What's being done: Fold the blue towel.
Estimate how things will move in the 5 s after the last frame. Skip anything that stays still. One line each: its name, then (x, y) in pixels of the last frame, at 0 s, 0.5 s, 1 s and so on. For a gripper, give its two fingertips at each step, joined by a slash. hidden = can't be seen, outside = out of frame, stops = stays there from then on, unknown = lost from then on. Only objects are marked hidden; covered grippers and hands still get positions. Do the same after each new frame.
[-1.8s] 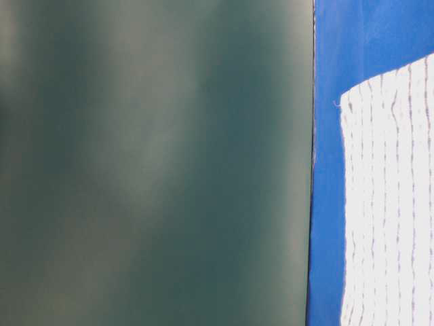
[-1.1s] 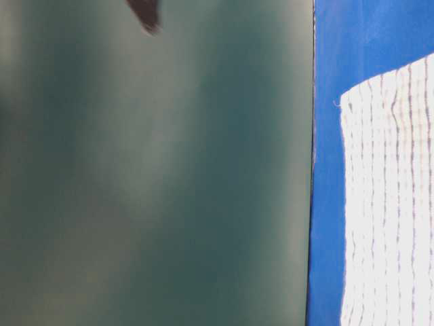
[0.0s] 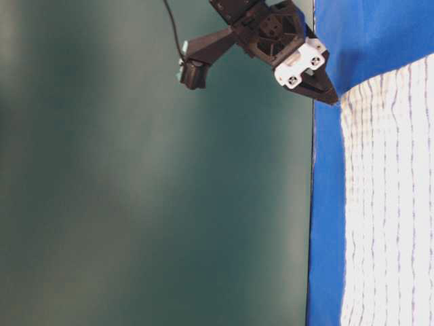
white towel with blue stripes: (390, 200) (390, 200) (390, 200) (386, 199) (391, 198) (405, 187) (411, 183) (412, 186) (413, 190) stops
right gripper: (332, 105)/(338, 100) (341, 108)/(346, 103) (338, 110)/(343, 105) (328, 111)/(333, 106) (340, 100)/(346, 95) (364, 75)/(371, 69) (387, 57)/(394, 49) (375, 68)/(383, 60) (355, 85)/(363, 76) (376, 94)/(384, 85) (397, 100)/(404, 93)

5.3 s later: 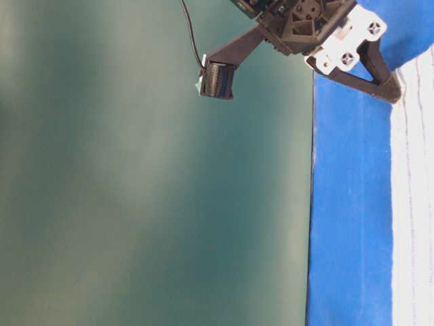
white towel with blue stripes: (413, 190) (412, 189) (376, 186) (359, 193) (336, 216) (341, 146) (352, 121) (367, 125) (370, 149) (379, 164) (382, 170)
right gripper: (395, 103)/(400, 96) (388, 98)/(394, 92) (296, 97)/(302, 91) (258, 112)/(264, 106) (233, 132)/(237, 127) (228, 141)/(232, 136) (232, 149)/(237, 144) (243, 157)/(248, 151) (245, 175)/(250, 170) (249, 177)/(255, 172) (240, 156)/(246, 151)
left gripper: outside outside outside outside (285, 321)/(293, 323) (282, 147)/(294, 153) (320, 86)/(333, 94) (384, 97)/(397, 106) (416, 153)/(429, 162) (429, 215)/(433, 246) (379, 240)/(383, 269)

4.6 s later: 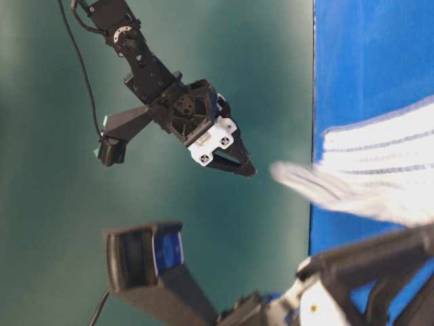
white towel with blue stripes: (381, 166) (382, 171) (383, 177) (384, 183) (384, 183) (384, 183) (384, 183) (383, 183) (379, 182) (381, 182) (392, 186)
right gripper: (250, 177)/(256, 172) (238, 151)/(244, 146) (226, 125)/(233, 120) (215, 100)/(222, 95) (272, 125)/(277, 120) (327, 140)/(332, 135) (332, 145)/(337, 140) (327, 145)/(332, 140) (317, 143)/(322, 139) (323, 135)/(328, 131) (356, 126)/(362, 121)
left gripper: (431, 225)/(433, 261) (367, 243)/(372, 270) (302, 260)/(310, 279) (239, 277)/(250, 288) (288, 225)/(290, 245) (328, 206)/(333, 210) (331, 202)/(335, 206) (330, 202)/(335, 206) (324, 207)/(329, 211) (333, 214)/(339, 219) (370, 230)/(378, 237)

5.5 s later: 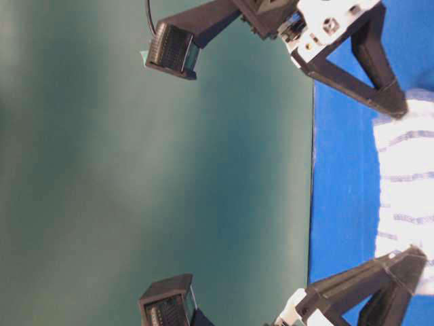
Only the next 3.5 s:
right gripper: (398, 118)/(406, 111) (416, 111)/(424, 103) (363, 100)/(372, 87) (239, 94)/(252, 77) (144, 29)/(153, 19) outside outside outside
left gripper: (415, 247)/(426, 257) (424, 252)/(433, 260) (363, 275)/(378, 287) (271, 300)/(282, 316) outside outside outside outside

